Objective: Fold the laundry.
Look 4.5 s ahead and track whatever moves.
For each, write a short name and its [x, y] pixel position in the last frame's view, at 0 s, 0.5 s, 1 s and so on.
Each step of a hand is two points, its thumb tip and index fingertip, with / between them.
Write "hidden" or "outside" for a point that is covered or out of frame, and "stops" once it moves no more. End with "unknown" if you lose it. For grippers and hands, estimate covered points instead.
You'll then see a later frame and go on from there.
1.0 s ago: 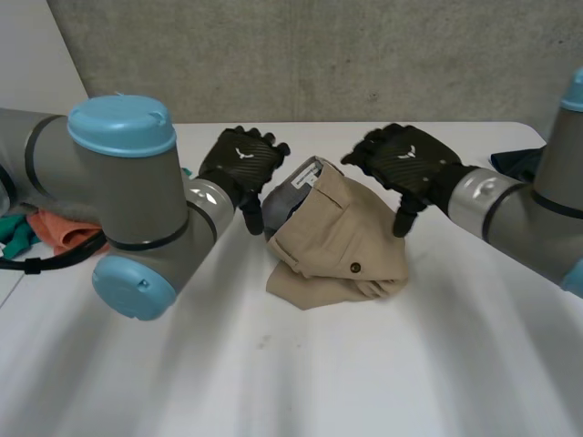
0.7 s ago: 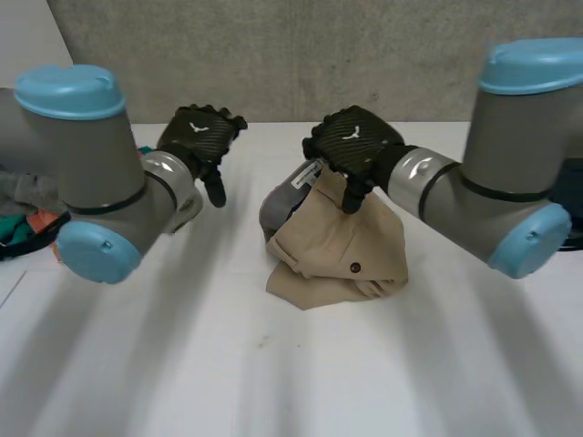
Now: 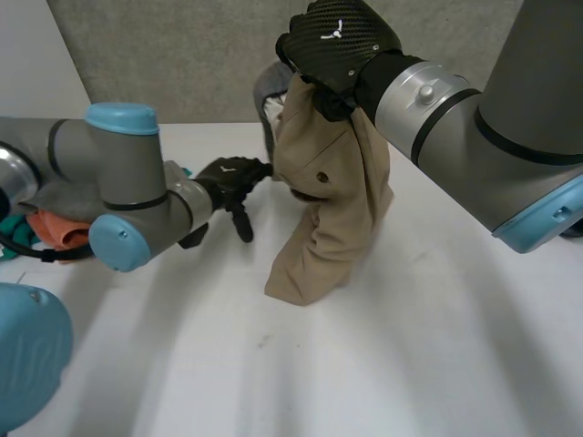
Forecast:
tan shorts: [326, 182] [348, 193] [321, 168] [294, 215] [311, 229] [313, 230] [299, 210] [291, 123] [291, 62] [310, 198]
left black robot hand: [247, 239]/[274, 171] [256, 210]/[262, 146] [230, 96]/[225, 62] [259, 140]/[267, 105] [184, 205]/[202, 139] [189, 269]/[213, 218] [185, 187]/[199, 158] [155, 71]/[162, 36] outside [202, 248]/[214, 225]
right black robot hand: [321, 104]/[294, 71] [323, 98]/[302, 66] [397, 107]/[386, 73] [429, 232]/[405, 192] [444, 240]/[401, 175] [398, 296]/[374, 242] [425, 197]/[408, 166] [451, 89]/[439, 66] outside [425, 251]/[408, 226]

